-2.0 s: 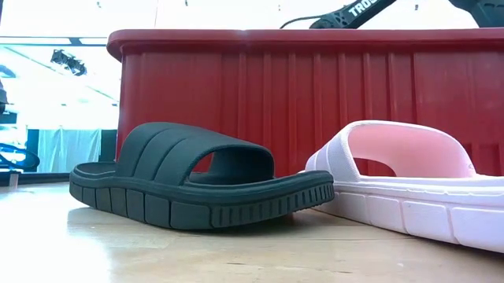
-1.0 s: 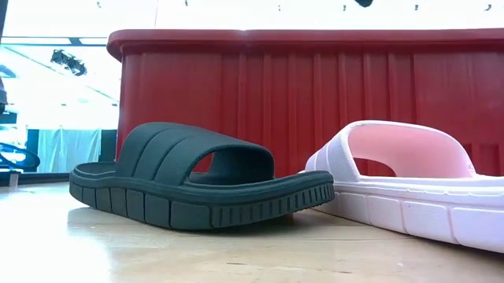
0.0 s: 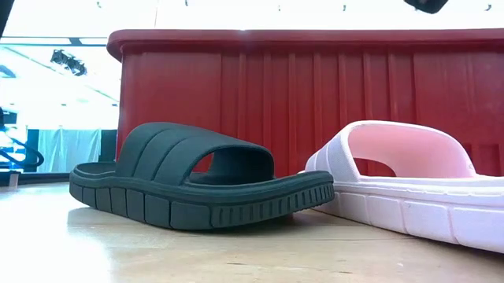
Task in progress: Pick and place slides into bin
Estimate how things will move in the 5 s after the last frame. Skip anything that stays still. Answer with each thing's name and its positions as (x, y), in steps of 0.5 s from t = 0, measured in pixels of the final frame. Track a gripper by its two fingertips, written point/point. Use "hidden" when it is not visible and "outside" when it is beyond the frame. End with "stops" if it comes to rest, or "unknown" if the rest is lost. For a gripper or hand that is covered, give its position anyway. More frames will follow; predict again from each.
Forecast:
right gripper: outside (416, 59)/(437, 67) (407, 63)/(422, 68) (397, 66)/(408, 69) (395, 67)/(405, 69) stops

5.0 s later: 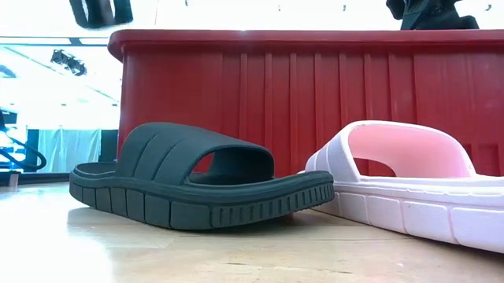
black slide sandal: (200, 178) (200, 178) (200, 178) (200, 178) (198, 173) (189, 144) (181, 120) hidden hidden hidden hidden
left gripper: outside outside (212, 70)/(201, 105) (161, 77)/(153, 105) (131, 81)/(125, 104) (183, 72)/(175, 91) (224, 65)/(214, 80) outside outside outside (347, 84)/(339, 90)
right gripper: (394, 67)/(403, 69) (394, 67)/(403, 69) (394, 67)/(403, 69) (394, 67)/(403, 69) (394, 67)/(403, 69) (394, 67)/(403, 69) (391, 62)/(400, 65) (375, 40)/(386, 41) (376, 25)/(386, 27) (388, 16)/(396, 19) (395, 11)/(402, 14)

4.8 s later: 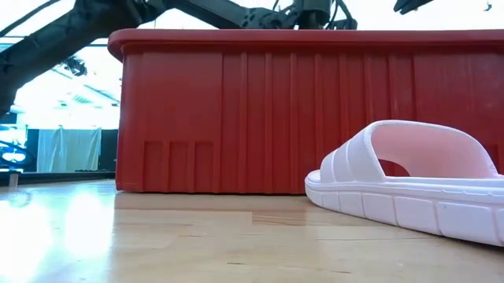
left gripper: (350, 79)/(343, 85) (342, 92)/(334, 98) (333, 104)/(326, 110) (324, 113)/(317, 118) (318, 121)/(310, 127) (320, 123)/(302, 130) (325, 117)/(299, 125) (330, 87)/(305, 98) outside outside outside
right gripper: (395, 10)/(402, 14) (395, 11)/(403, 15) (396, 12)/(403, 15) (396, 12)/(403, 15) (396, 13)/(404, 16) (398, 15)/(406, 18) (401, 17)/(406, 20) (409, 22)/(413, 24) (413, 22)/(417, 25) (393, 22)/(396, 26) (362, 71)/(370, 73)

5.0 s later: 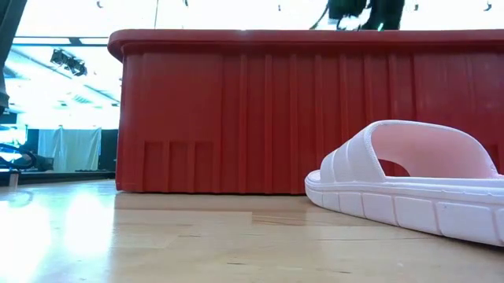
right gripper: (362, 71)/(370, 73) (339, 106)/(346, 108) (339, 114)/(346, 116) (340, 116)/(348, 118) (345, 124)/(353, 127) (348, 124)/(356, 127) (346, 106)/(354, 108) (349, 108)/(357, 110) (352, 110)/(360, 112) (367, 75)/(375, 78) outside

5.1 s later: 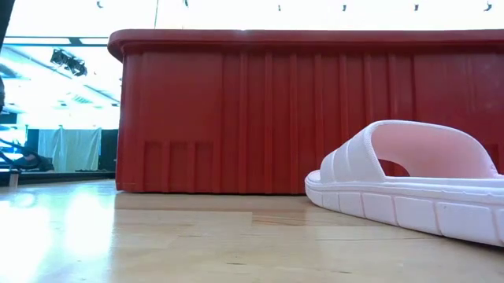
pink slide sandal: (419, 184) (419, 184) (419, 184) (420, 178) (425, 146) (429, 114) (410, 63) (391, 11) hidden hidden hidden
right gripper: outside outside outside (396, 101)/(429, 115) (382, 98)/(398, 113) (368, 94)/(368, 110) outside outside outside outside (339, 106)/(346, 110)

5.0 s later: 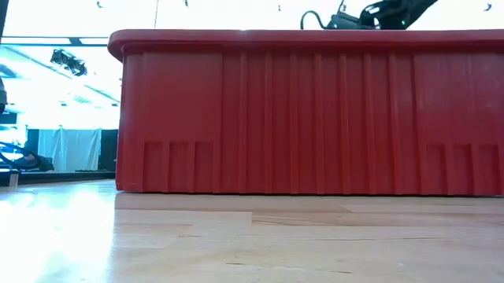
right gripper: (339, 106)/(346, 110) (335, 110)/(349, 115) (331, 104)/(354, 111) (340, 71)/(364, 79) outside outside outside outside outside outside outside

